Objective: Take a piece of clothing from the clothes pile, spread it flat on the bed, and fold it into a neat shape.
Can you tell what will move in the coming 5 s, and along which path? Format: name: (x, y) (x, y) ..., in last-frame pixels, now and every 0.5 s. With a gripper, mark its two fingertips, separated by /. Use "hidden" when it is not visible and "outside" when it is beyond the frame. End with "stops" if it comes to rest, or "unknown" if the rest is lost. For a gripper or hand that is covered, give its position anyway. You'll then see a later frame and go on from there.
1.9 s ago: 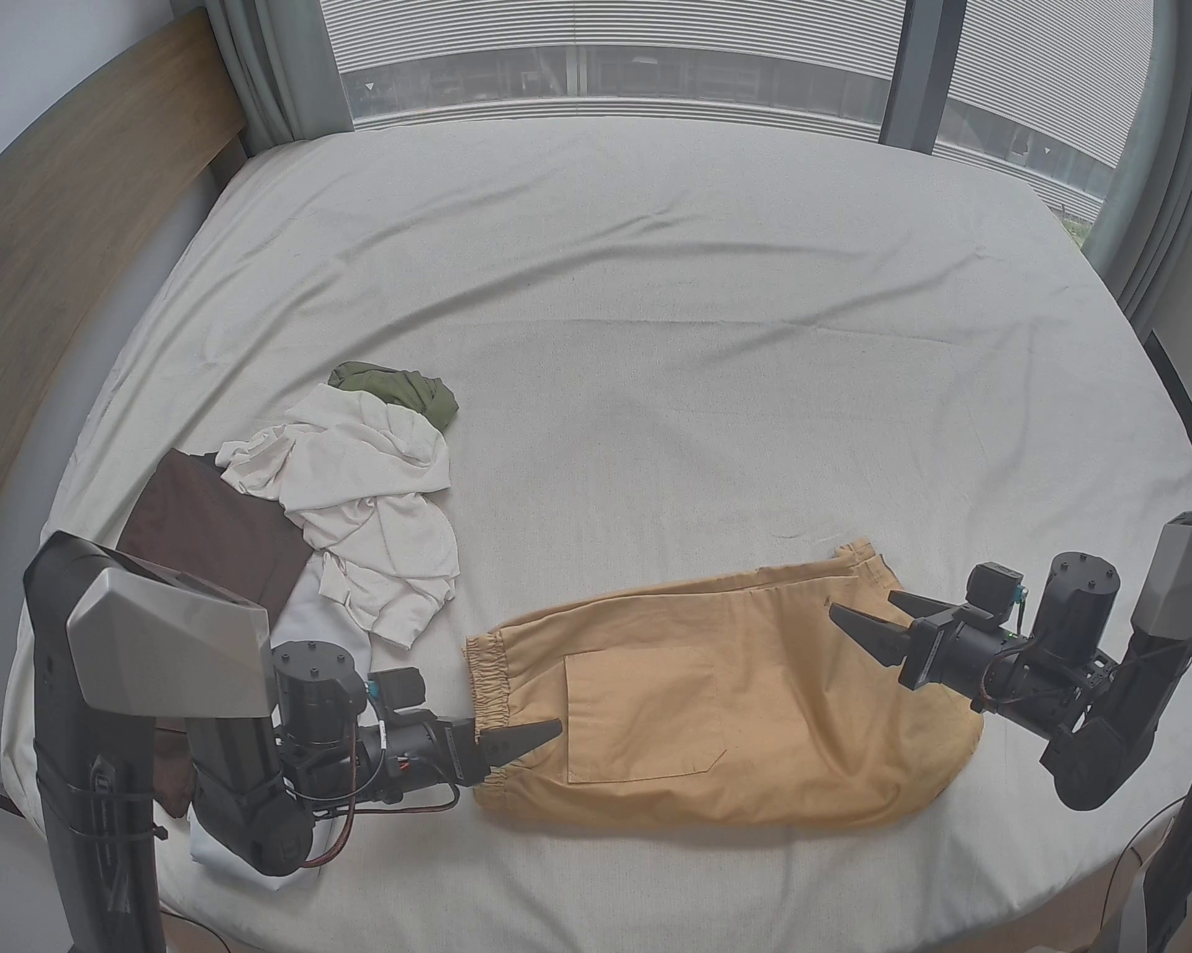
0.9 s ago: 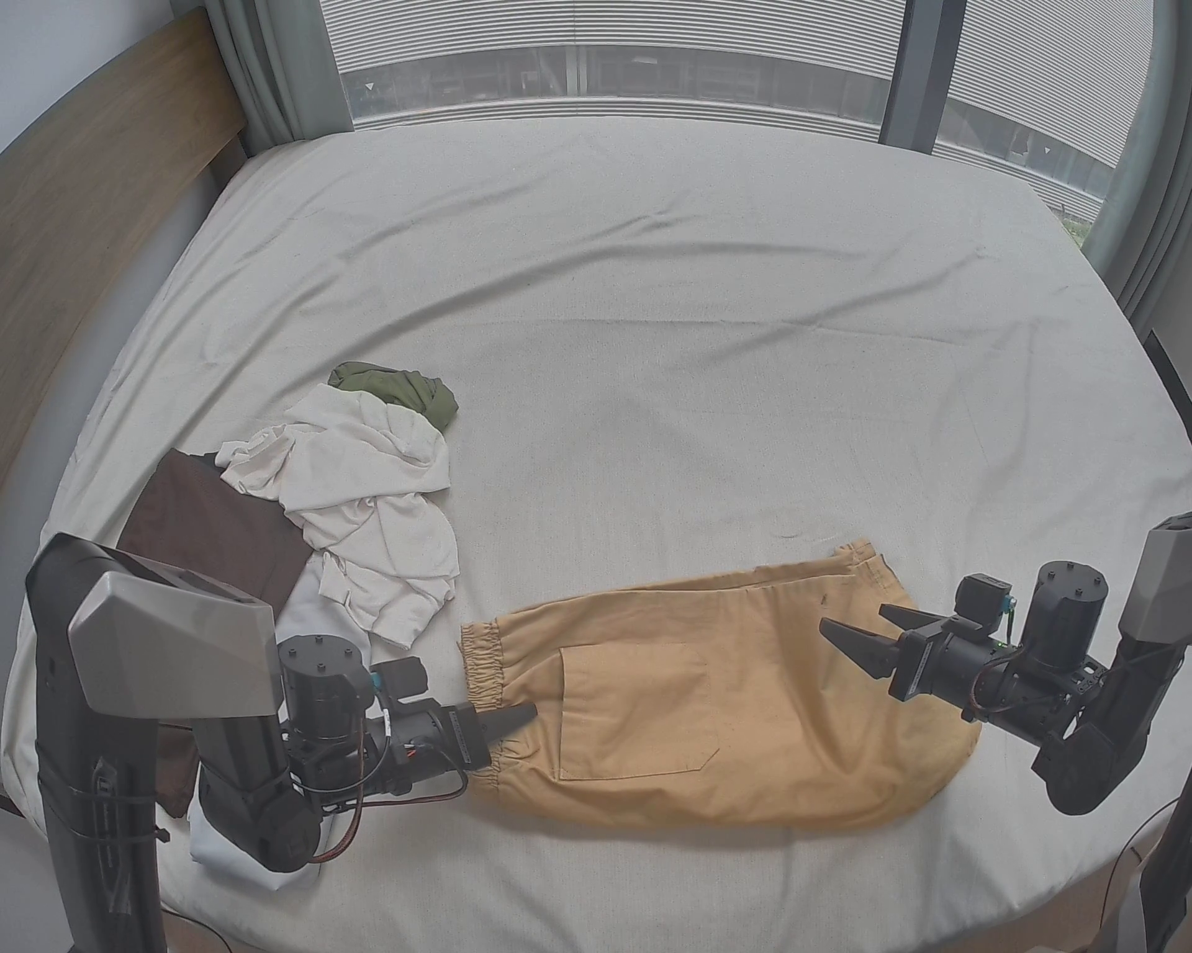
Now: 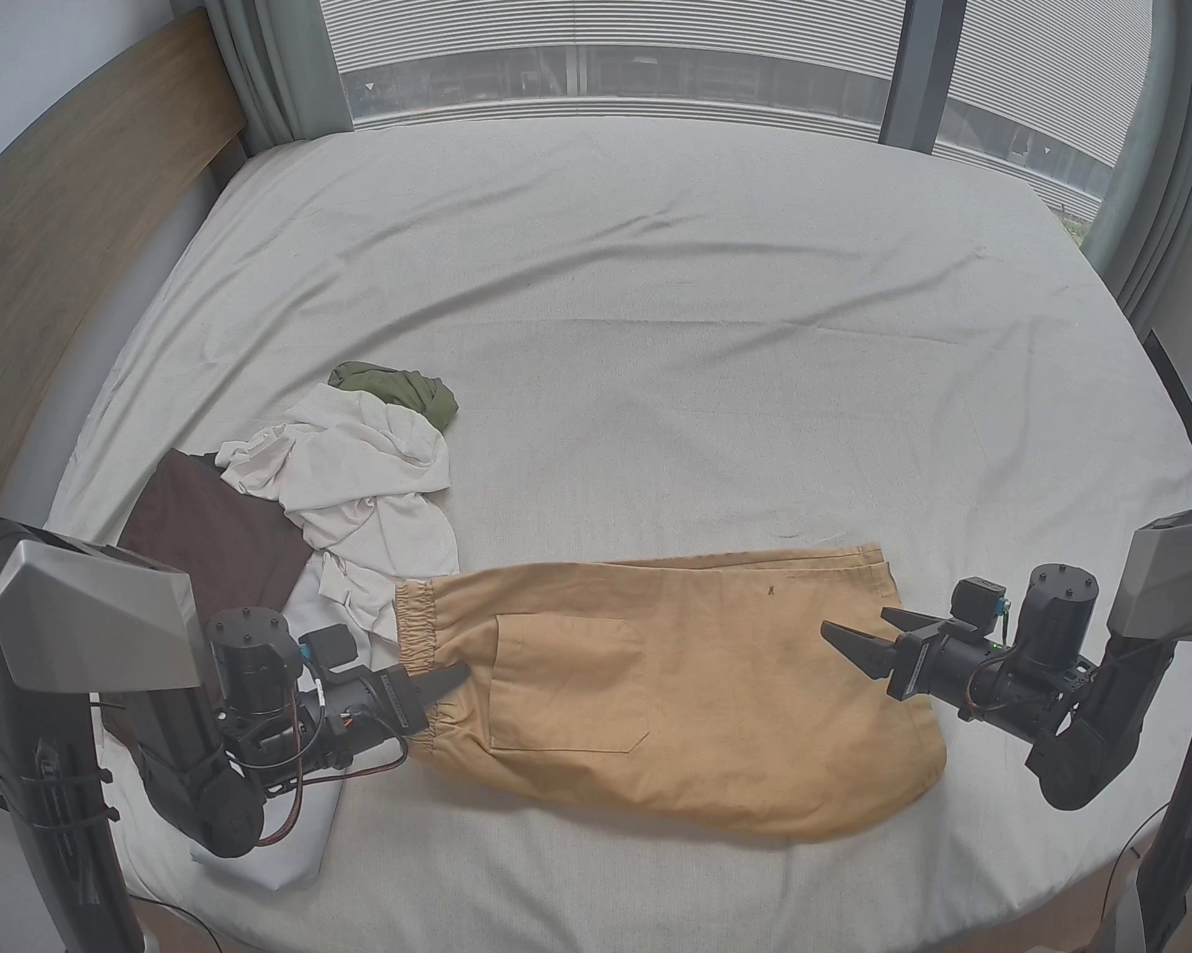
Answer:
tan shorts: (682, 691) (665, 687) (661, 683) (684, 675) (715, 670) (745, 674) (773, 683) (780, 689) (782, 692) (792, 694) (792, 694)
robot's left gripper: (454, 668)/(461, 666) (434, 658)/(441, 656) (444, 648)/(450, 645) (522, 623)/(529, 619) (591, 629)/(598, 627) (678, 635)/(687, 633) (742, 654)/(751, 653) (779, 677)/(789, 675) (788, 688)/(804, 686) (754, 680)/(825, 668) (703, 676)/(777, 673)
robot's right gripper: (828, 620)/(887, 606) (830, 619)/(889, 606) (823, 626)/(882, 611) (814, 631)/(874, 615) (825, 600)/(883, 584) (843, 555)/(899, 542) (851, 536)/(906, 525) (852, 532)/(907, 521) (856, 527)/(911, 517) (856, 528)/(911, 518) (855, 558)/(910, 546)

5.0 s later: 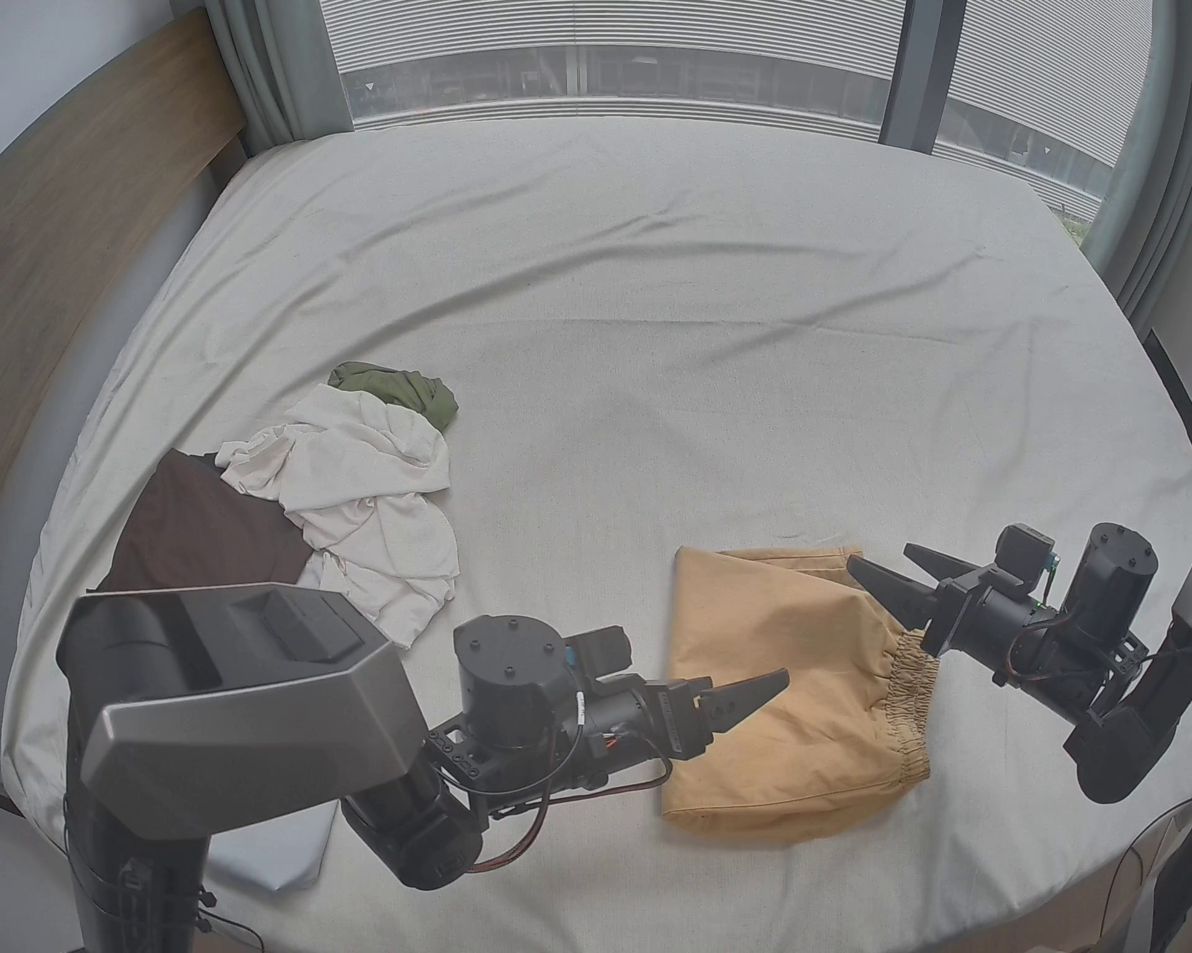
robot's left gripper: (703, 676)/(777, 673) (624, 633)/(696, 623) (498, 571)/(554, 557) (427, 562)/(486, 575) (401, 581)/(470, 625) (403, 606)/(473, 655) (406, 610)/(475, 659) (409, 612)/(479, 662) stops
robot's right gripper: (855, 558)/(910, 546) (849, 574)/(905, 560) (846, 583)/(903, 568) (864, 582)/(920, 573) (879, 611)/(935, 606) (882, 654)/(940, 649) (879, 699)/(938, 692) (855, 736)/(915, 728) (822, 735)/(871, 735) (835, 751)/(850, 751) (838, 739)/(844, 738)

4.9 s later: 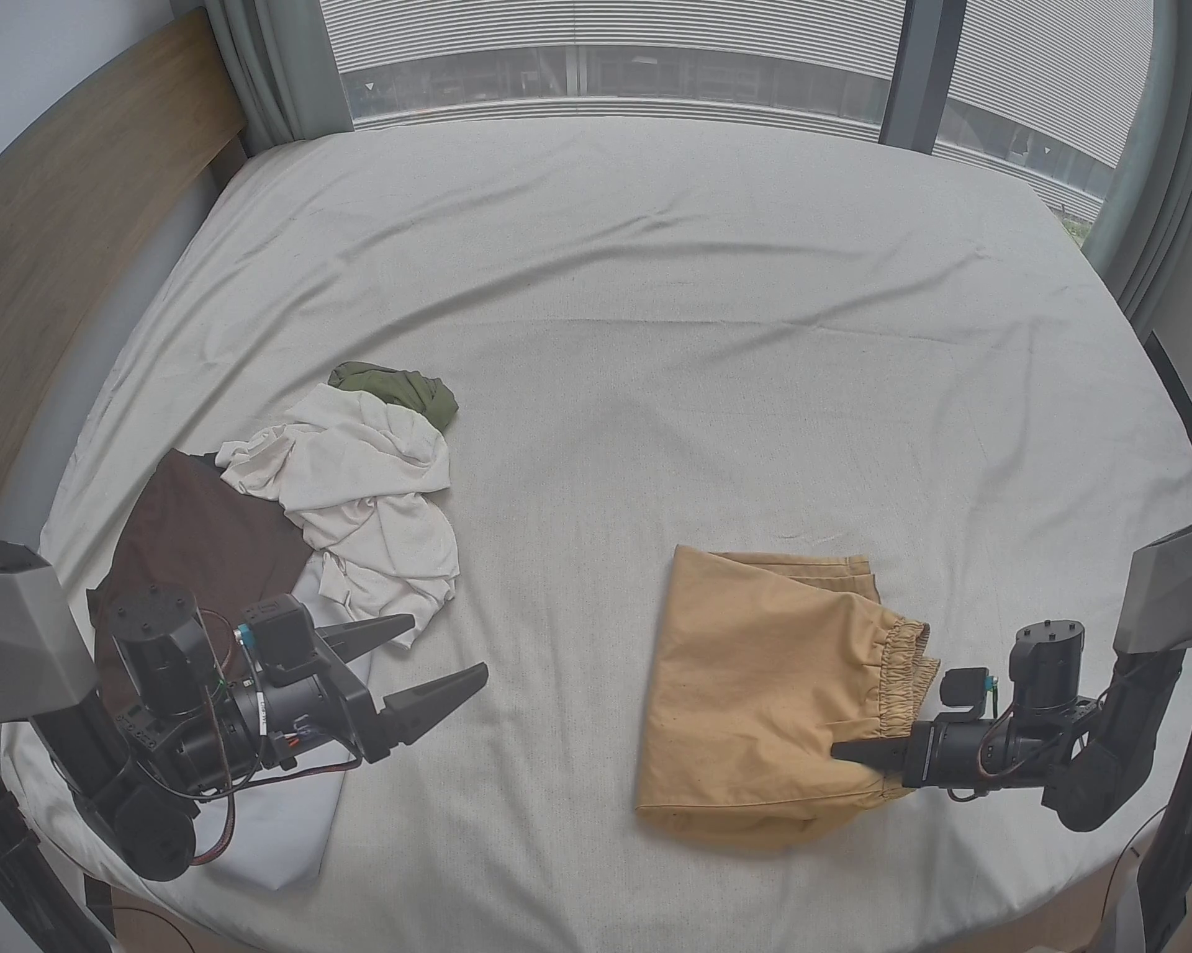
tan shorts: (777, 696) (766, 689) (759, 676) (749, 648) (742, 532) (723, 437) (688, 390) (656, 346) (662, 413) (676, 444) (683, 453)
robot's left gripper: (412, 619)/(481, 670) (403, 618)/(473, 670) (396, 615)/(466, 666) (394, 623)/(464, 673) (391, 625)/(462, 683) (389, 624)/(462, 688) (389, 629)/(462, 693) (386, 641)/(459, 705) stops
robot's right gripper: (835, 743)/(843, 743) (829, 706)/(834, 703) (823, 673)/(828, 669) (810, 601)/(815, 600) (805, 450)/(809, 454) (780, 353)/(785, 361) (729, 312)/(736, 320) (692, 279)/(699, 286) (706, 373)/(714, 378) (728, 458)/(737, 461) (718, 459)/(760, 475)

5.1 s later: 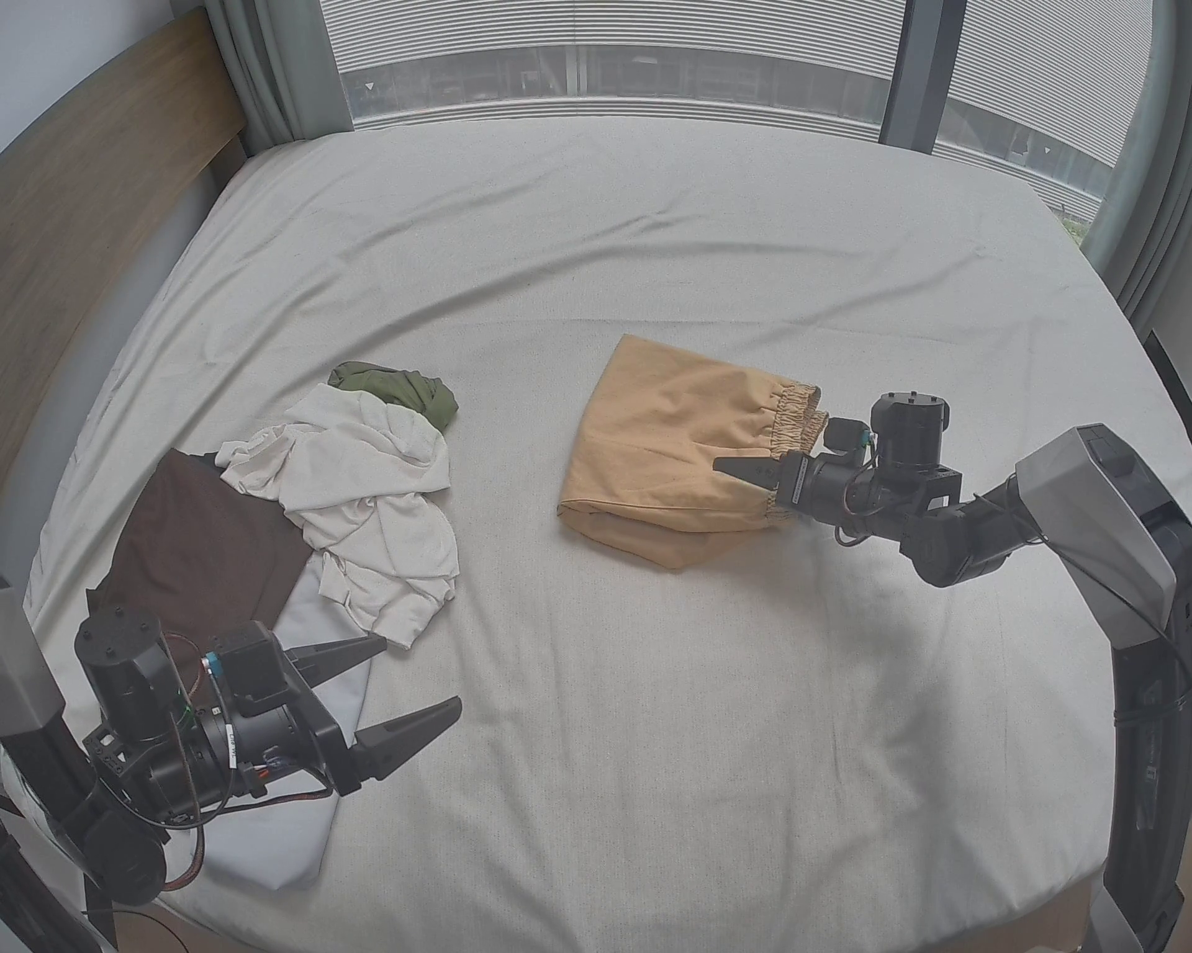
robot's left gripper: (385, 642)/(455, 703) (384, 635)/(454, 696) (387, 618)/(457, 687) (384, 622)/(454, 690) (383, 626)/(452, 693) (382, 625)/(452, 692) (370, 586)/(430, 659) (302, 597)/(349, 726) (214, 752)/(259, 892) (121, 780)/(167, 913) (94, 795)/(156, 899)
robot's right gripper: (718, 462)/(766, 480) (771, 504)/(821, 520) (801, 402)/(849, 424) (729, 390)/(778, 415) (715, 441)/(767, 459) (711, 453)/(765, 471) (775, 403)/(829, 423) (1061, 442)/(1051, 439) outside/(1190, 552) (1182, 791)/(1191, 707) (1140, 773)/(1185, 731)

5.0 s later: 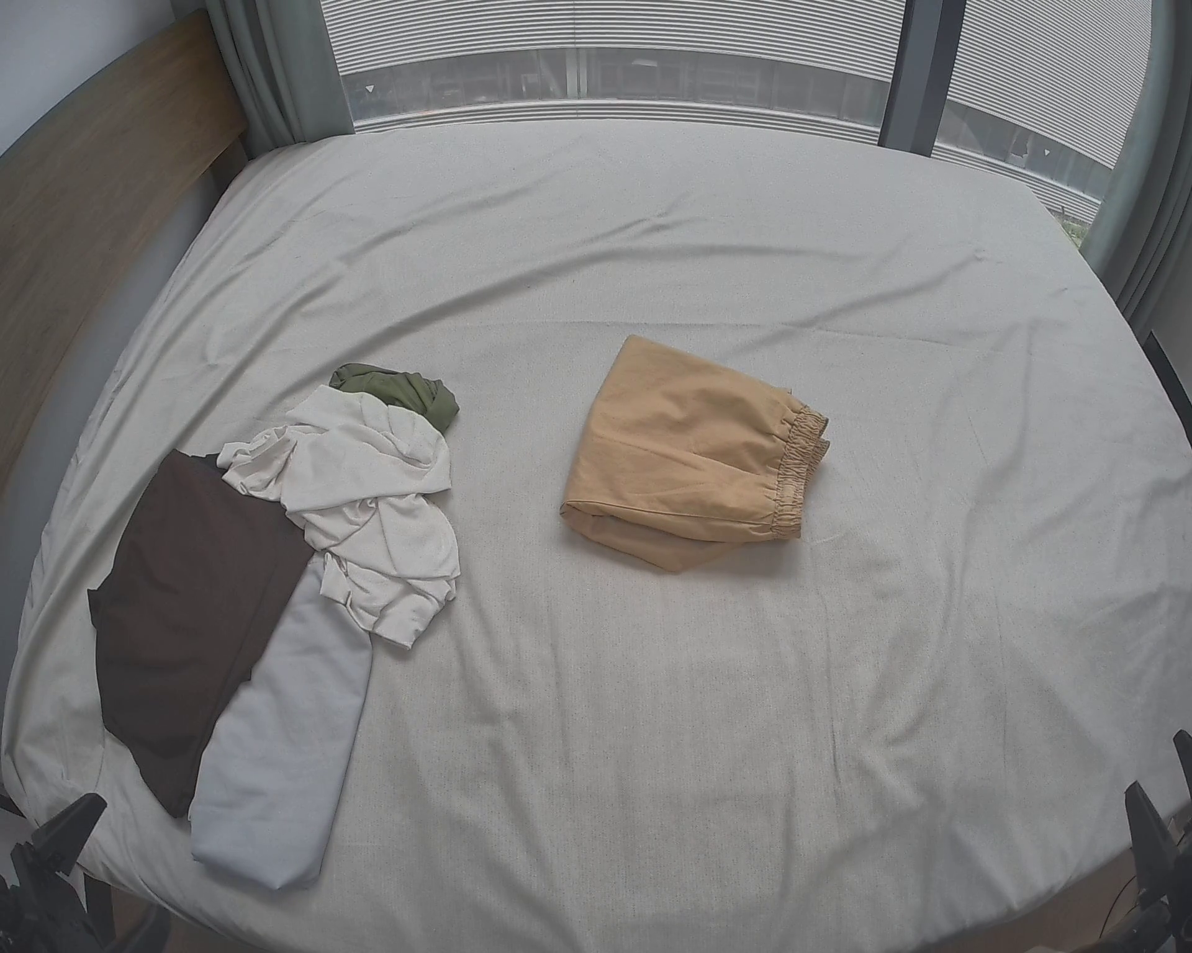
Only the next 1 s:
robot's left gripper: (94, 795)/(156, 899) (72, 800)/(157, 856) (55, 797)/(140, 847)
robot's right gripper: (1140, 773)/(1185, 731) (1147, 768)/outside (1124, 795)/(1185, 753)

